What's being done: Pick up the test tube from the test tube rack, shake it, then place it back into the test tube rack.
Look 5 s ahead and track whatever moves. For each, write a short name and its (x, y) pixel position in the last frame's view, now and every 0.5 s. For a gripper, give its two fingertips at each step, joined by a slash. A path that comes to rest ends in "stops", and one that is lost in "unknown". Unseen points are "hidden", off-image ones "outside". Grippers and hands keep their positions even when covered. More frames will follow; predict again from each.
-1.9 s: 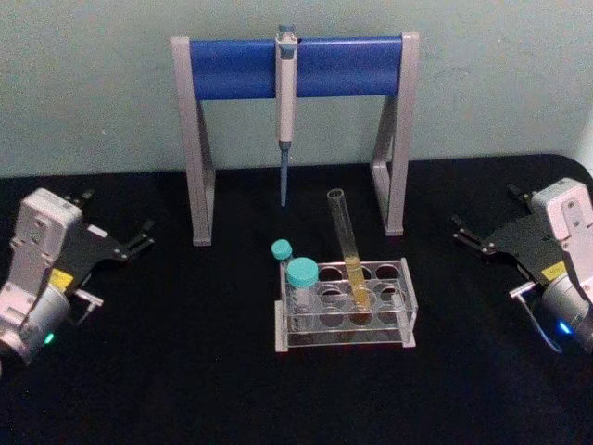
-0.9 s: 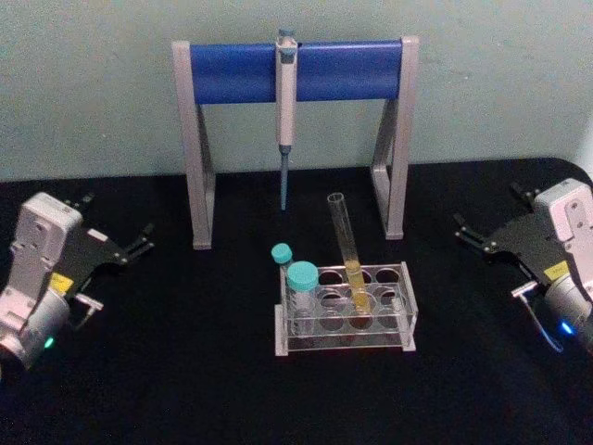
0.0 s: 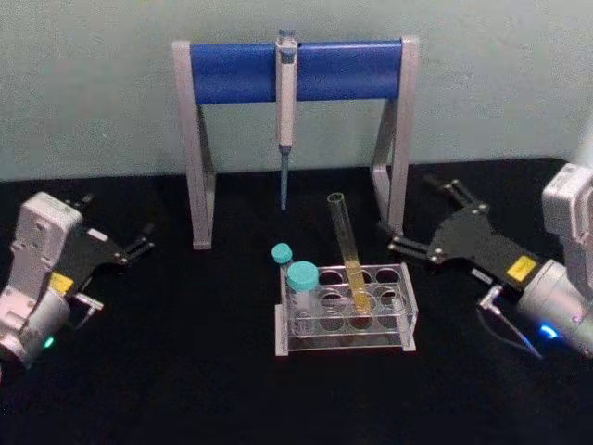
glass test tube with yellow liquid: (349, 252) (349, 252) (349, 252) (349, 252) (349, 252) (349, 252) (350, 252) (351, 252) (353, 242) (378, 177) (395, 157)
robot's right gripper: (372, 225)/(415, 180) (333, 243)/(372, 200) (320, 247)/(356, 206) (315, 248)/(350, 207) (316, 246)/(352, 206) (318, 244)/(350, 208) (326, 234)/(341, 217) (331, 230)/(339, 221) (334, 223)/(342, 214) (369, 150)/(378, 141) (387, 132)/(397, 124)

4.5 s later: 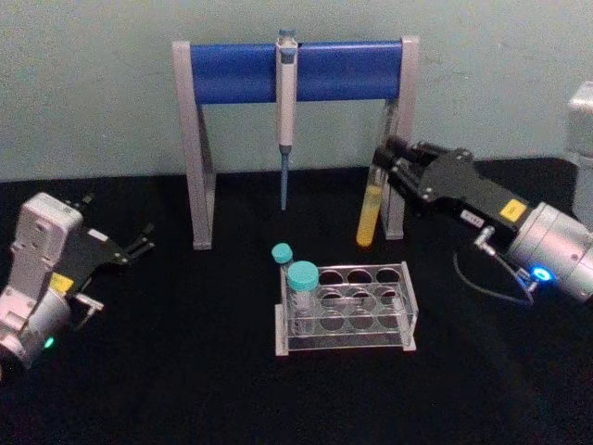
glass test tube with yellow liquid: (378, 177) (395, 157) (411, 163) (427, 170) (435, 176) (407, 178) (397, 188) (429, 181) (404, 162) (400, 168) (428, 183)
robot's right gripper: (369, 150)/(378, 141) (387, 132)/(397, 124) (376, 139)/(385, 130) (409, 176)/(415, 165) (429, 146)/(438, 135) (390, 119)/(400, 110) (390, 173)/(395, 162) (432, 169)/(440, 157) (393, 132)/(403, 122) (366, 162)/(374, 151) (418, 174)/(426, 163)

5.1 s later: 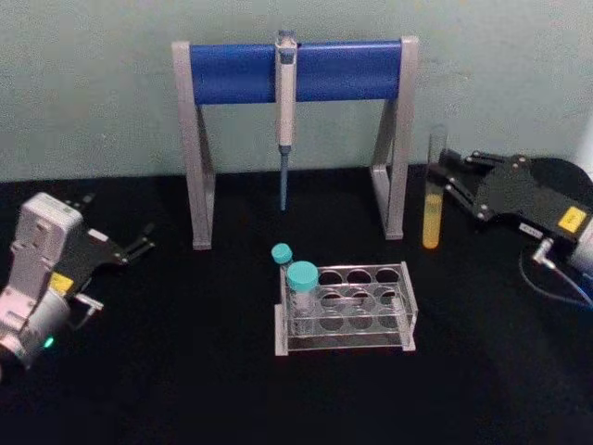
glass test tube with yellow liquid: (434, 186) (396, 167) (400, 160) (432, 163) (411, 168) (384, 172) (381, 177) (376, 197) (369, 217) (364, 233) (359, 248)
robot's right gripper: (421, 167)/(430, 156) (391, 131)/(400, 122) (385, 169)/(390, 159) (430, 156)/(438, 146) (397, 133)/(405, 123) (378, 154)/(385, 143) (375, 158)/(382, 147) (368, 180)/(375, 170) (359, 198)/(366, 187) (352, 212)/(359, 202) (347, 226)/(354, 216)

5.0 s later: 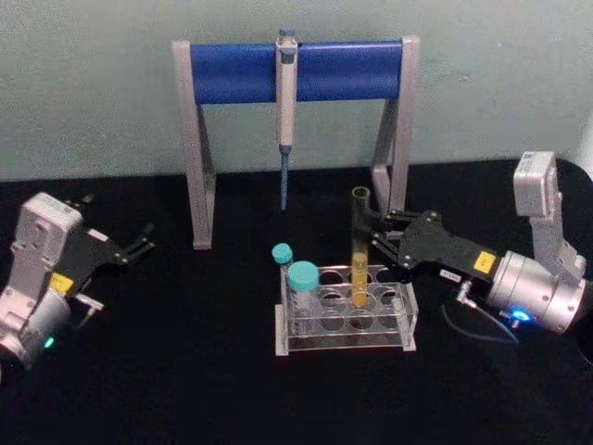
robot's right gripper: (347, 226)/(354, 216) (344, 233)/(351, 223) (343, 237)/(349, 228) (343, 240)/(349, 230) (343, 239)/(349, 230) (339, 243)/(350, 225) (332, 253)/(357, 215) (331, 257)/(359, 213) (349, 215)/(383, 175) (422, 182)/(475, 160) (427, 230)/(478, 211)

